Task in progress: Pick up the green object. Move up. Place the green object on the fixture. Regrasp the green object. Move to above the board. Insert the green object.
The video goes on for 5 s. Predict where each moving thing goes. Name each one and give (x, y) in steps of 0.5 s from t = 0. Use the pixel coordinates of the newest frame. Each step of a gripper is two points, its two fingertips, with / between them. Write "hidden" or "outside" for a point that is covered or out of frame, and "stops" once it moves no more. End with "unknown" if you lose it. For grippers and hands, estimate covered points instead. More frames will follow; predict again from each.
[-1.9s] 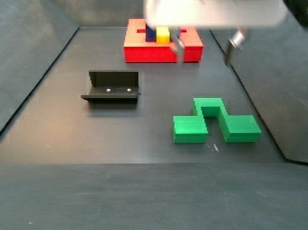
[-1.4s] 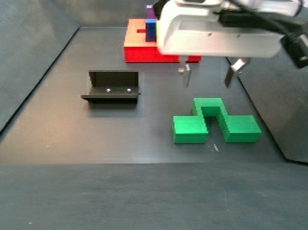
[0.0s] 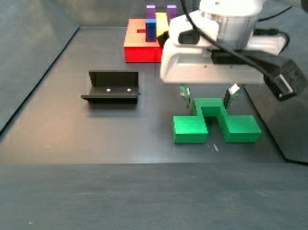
green arch-shaped block: (215, 122) (214, 122) (213, 121) (213, 119) (213, 119) (210, 109) (206, 93) (187, 72) (169, 65) (152, 57) (135, 51)
gripper: (186, 104)/(222, 105) (186, 110)/(222, 110) (194, 107)/(211, 107) (195, 107)/(211, 108) (197, 107)/(213, 108) (201, 92)/(218, 92) (197, 87)/(215, 87) (171, 61)/(190, 61) (152, 46)/(172, 47) (138, 40)/(157, 41) (123, 34)/(141, 35)

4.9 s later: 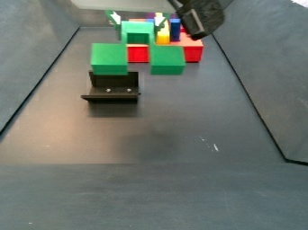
green arch-shaped block: (138, 51) (123, 51) (108, 50) (99, 61) (103, 73) (107, 77) stops
gripper: (126, 36)/(145, 37) (112, 28)/(130, 29) (102, 30)/(120, 33) (92, 43)/(109, 45) (96, 57)/(112, 58) (92, 59)/(121, 61) (89, 57)/(124, 60) (85, 39)/(123, 42) (90, 34)/(126, 36) (92, 33)/(127, 32) (84, 31)/(118, 33)

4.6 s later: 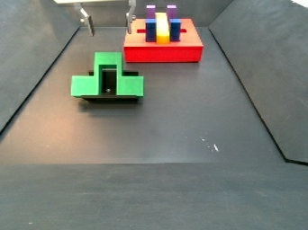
green arch-shaped block: (108, 78) (108, 78) (108, 78) (108, 78) (108, 78) (108, 78) (109, 78) (108, 76) (107, 76) (105, 73) (98, 43)
gripper: (91, 33)/(126, 32) (83, 30)/(117, 33) (84, 28)/(120, 31) (85, 45)/(123, 46) (90, 55)/(126, 55) (94, 64)/(129, 63) (92, 66)/(127, 65) (101, 65)/(116, 64) (99, 65)/(115, 64) (98, 64)/(114, 64) (89, 28)/(107, 28)

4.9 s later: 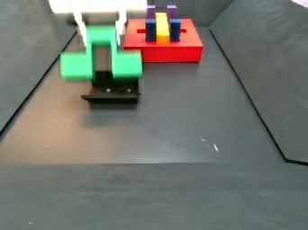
green arch-shaped block: (102, 57) (89, 2) hidden hidden hidden hidden hidden (157, 2) (163, 7) (162, 11) (163, 16)
gripper: (93, 44)/(110, 44) outside outside outside outside outside outside outside outside outside (155, 4)/(167, 4)

